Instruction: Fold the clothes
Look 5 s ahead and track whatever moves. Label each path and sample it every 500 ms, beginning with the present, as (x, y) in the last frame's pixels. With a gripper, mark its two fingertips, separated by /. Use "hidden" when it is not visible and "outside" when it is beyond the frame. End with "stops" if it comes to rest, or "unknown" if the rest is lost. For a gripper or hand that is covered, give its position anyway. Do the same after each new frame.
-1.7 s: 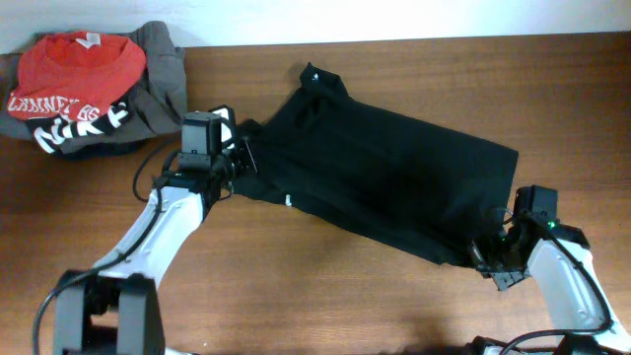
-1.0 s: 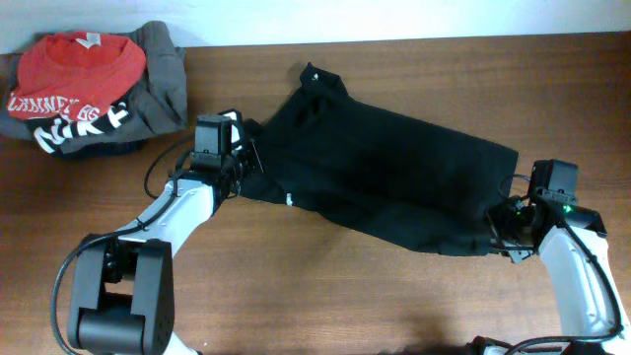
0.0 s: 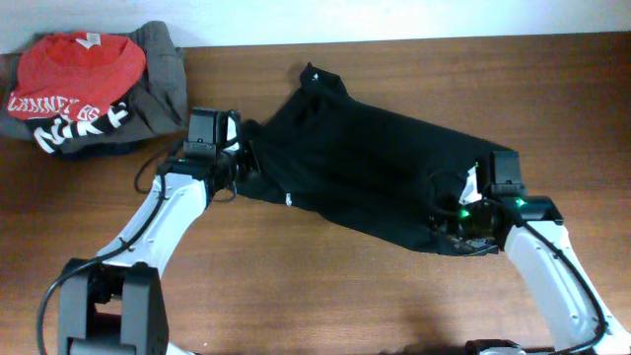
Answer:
black t-shirt: (376, 169) (376, 169) (376, 169) (376, 169) (376, 169) (376, 169) (376, 169) (376, 169) (370, 169) (358, 169) (355, 169)
robot's left gripper: (247, 164)/(257, 160) (268, 175)/(268, 175) (275, 174)/(275, 174) (281, 154)/(281, 154) (289, 126)/(289, 126) (279, 154)/(279, 154) (276, 169)/(276, 169) (277, 174)/(277, 174) (260, 171)/(260, 171) (235, 166)/(235, 166) (235, 166)/(235, 166)
robot's right gripper: (425, 219)/(443, 228) (423, 222)/(433, 228) (423, 222)/(433, 228) (423, 222)/(433, 228) (423, 218)/(433, 224) (420, 224)/(428, 228) (419, 234)/(419, 235) (417, 227)/(419, 228) (430, 241)/(431, 241) (439, 238)/(439, 238) (424, 229)/(433, 234)

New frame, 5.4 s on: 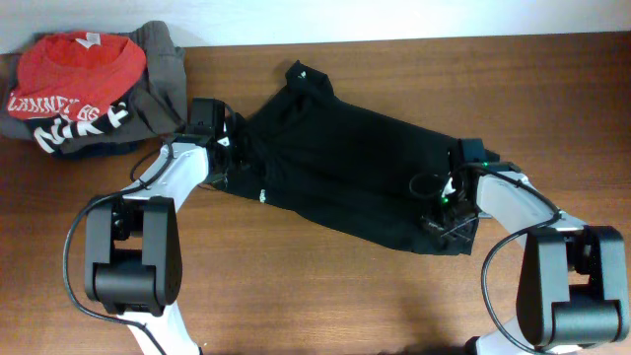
robot's left gripper: (235, 166)/(235, 166) (229, 164)/(230, 164) (218, 127)/(219, 127) (234, 141)/(249, 137) (230, 150)/(260, 142) (244, 141)/(246, 141) (249, 118)/(249, 118) (232, 124)/(270, 113) (234, 142)/(266, 133) (230, 151)/(256, 143) (239, 153)/(239, 153)
robot's right gripper: (425, 228)/(431, 231) (456, 221)/(462, 224) (479, 203)/(481, 204) (446, 195)/(453, 199) (436, 193)/(448, 199) (436, 193)/(448, 199) (436, 192)/(448, 198) (436, 193)/(448, 199) (412, 210)/(424, 215) (405, 229)/(415, 232) (413, 241)/(415, 242)

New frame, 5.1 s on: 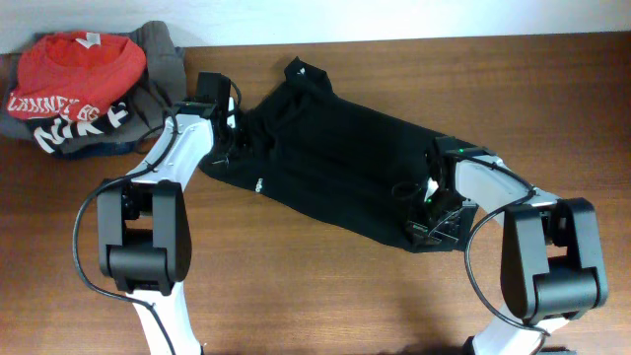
robot's left gripper: (239, 153)/(239, 153) (223, 155)/(223, 155) (221, 155)/(221, 155) (213, 152)/(213, 152) (177, 132)/(204, 127) (191, 116)/(227, 108) (258, 77)/(291, 76) (265, 47)/(302, 45) (275, 73)/(308, 72) (284, 73)/(315, 72) (286, 76)/(317, 75)
robot's right gripper: (413, 241)/(415, 242) (416, 244)/(418, 245) (437, 257)/(437, 257) (441, 258)/(441, 258) (435, 225)/(477, 244) (446, 201)/(489, 223) (440, 141)/(476, 165) (429, 143)/(465, 166) (413, 155)/(449, 175) (414, 152)/(451, 171) (414, 153)/(452, 170)

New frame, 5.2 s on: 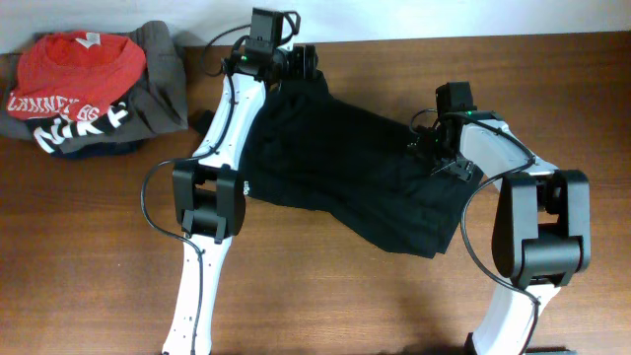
robot's left gripper: (283, 57)/(315, 56) (280, 77)/(311, 76) (283, 80)/(308, 80) (293, 79)/(299, 79) stops
robot's right gripper: (415, 152)/(453, 170) (415, 152)/(453, 170) (415, 152)/(453, 170) (421, 157)/(458, 177) (456, 159)/(493, 183) (468, 157)/(507, 176) (463, 146)/(501, 164) (459, 147)/(497, 165) (451, 148)/(487, 165) (458, 153)/(479, 163) (470, 163)/(470, 163)

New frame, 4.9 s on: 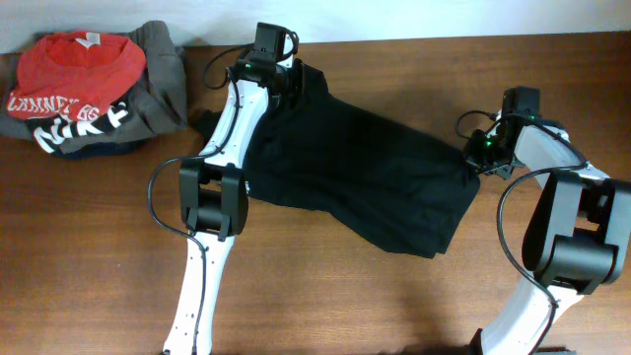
black t-shirt: (346, 164) (344, 165) (343, 166) (340, 167) (335, 171) (332, 175) (328, 178) stops
robot's left gripper: (295, 79)/(297, 79) (295, 73)/(295, 73) (290, 77)/(291, 77) (279, 84)/(279, 84) (265, 87)/(265, 87) (262, 93)/(262, 93) (245, 101)/(246, 101) (244, 109)/(244, 109) (238, 90)/(238, 90) (238, 106)/(238, 106) (231, 114)/(235, 113)
robot's right gripper: (470, 163)/(470, 163) (470, 166)/(470, 166) (475, 177)/(475, 177) (478, 181)/(478, 181) (483, 187)/(483, 187) (482, 208)/(482, 208) (481, 212)/(481, 212) (481, 209)/(481, 209) (480, 209)/(481, 210) (479, 208)/(485, 212) (474, 205)/(494, 216)

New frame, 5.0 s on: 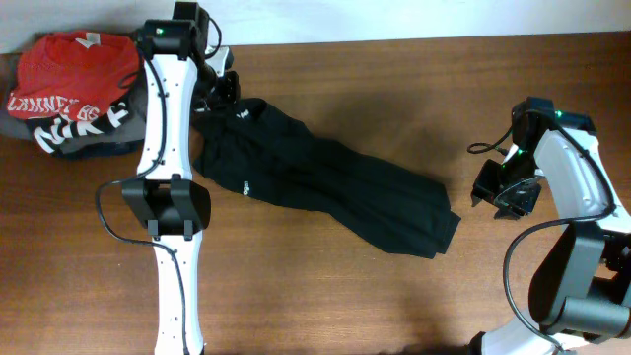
robot's left gripper: (231, 114)/(235, 113) (228, 119)/(237, 117) (206, 131)/(242, 128) (202, 95)/(231, 95) (254, 102)/(254, 102) (232, 142)/(232, 142) (207, 139)/(207, 139) (236, 105)/(270, 105) (254, 120)/(277, 121) (262, 129)/(262, 129) (232, 141)/(232, 141)
robot's right gripper: (474, 205)/(494, 216) (470, 199)/(498, 214) (466, 194)/(502, 214) (463, 193)/(506, 216) stops

